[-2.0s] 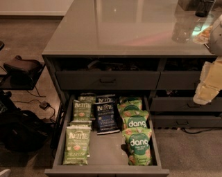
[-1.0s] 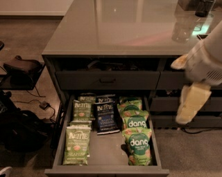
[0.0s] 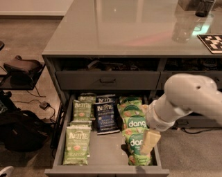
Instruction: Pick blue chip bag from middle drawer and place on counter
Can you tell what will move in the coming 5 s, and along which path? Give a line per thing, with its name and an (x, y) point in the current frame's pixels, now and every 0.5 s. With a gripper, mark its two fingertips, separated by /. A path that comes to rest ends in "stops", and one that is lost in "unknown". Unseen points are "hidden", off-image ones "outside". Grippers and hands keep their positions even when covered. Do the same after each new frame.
robot gripper: (142, 107)/(143, 153) (131, 109)/(132, 150) (123, 110)/(123, 147) (115, 112)/(115, 146) (111, 110)/(110, 141) (111, 105)/(109, 135) (110, 105)/(108, 134) (106, 102)/(103, 131) (106, 100)/(101, 129) (106, 102)/(101, 129) (105, 104)/(101, 130)

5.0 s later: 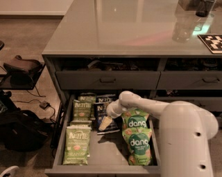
blue Kettle chip bag: (106, 118) (107, 118) (108, 119) (107, 119) (107, 119) (107, 116) (106, 115) (106, 114) (106, 112) (106, 103) (105, 95)
robot gripper: (105, 104)/(101, 130) (107, 106)/(102, 131) (106, 109)/(102, 130) (106, 111)/(102, 128) (105, 112)/(102, 125) (104, 108)/(102, 120) (104, 107)/(101, 120) (103, 105)/(102, 120) (103, 103)/(103, 119) (103, 95)/(104, 112) (104, 87)/(105, 105)

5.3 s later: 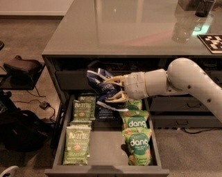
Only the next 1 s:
blue Kettle chip bag: (105, 90) (101, 83) (99, 76)
robot gripper: (104, 81)/(105, 101) (99, 76)/(101, 96) (97, 69)/(100, 91)

